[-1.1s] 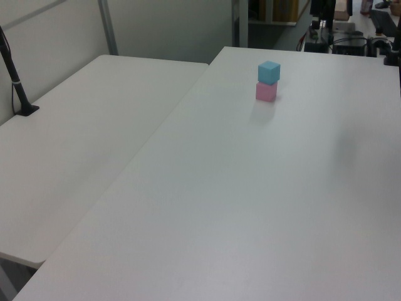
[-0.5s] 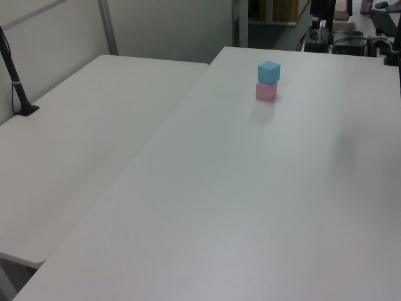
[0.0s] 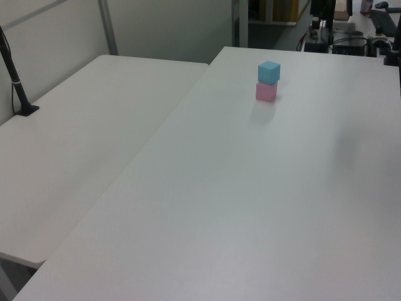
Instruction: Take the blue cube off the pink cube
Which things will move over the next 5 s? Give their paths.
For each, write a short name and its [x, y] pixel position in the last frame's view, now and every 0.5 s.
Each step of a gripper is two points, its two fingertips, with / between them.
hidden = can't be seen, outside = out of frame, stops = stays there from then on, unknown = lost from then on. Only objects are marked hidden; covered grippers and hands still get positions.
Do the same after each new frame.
black robot gripper: [315, 29]/[318, 24] [315, 29]/[318, 24] [315, 29]/[318, 24] [299, 45]/[302, 39] [266, 62]/[271, 55] [261, 70]/[270, 62] [260, 76]/[271, 66] [260, 74]/[271, 66] [259, 72]/[272, 64] [263, 76]/[273, 66] [269, 74]/[276, 64]

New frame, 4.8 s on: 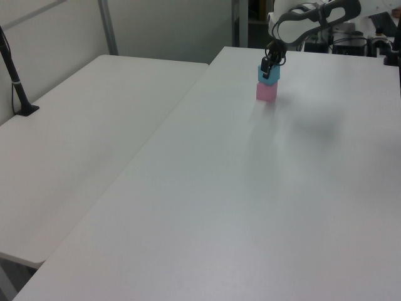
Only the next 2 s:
blue cube: [269, 73] [281, 61] [320, 80] [325, 89] [329, 95]
black robot gripper: [266, 78]/[273, 68] [279, 66]/[285, 56] [321, 85]/[321, 74] [327, 95]/[327, 83] [331, 100]/[330, 88]

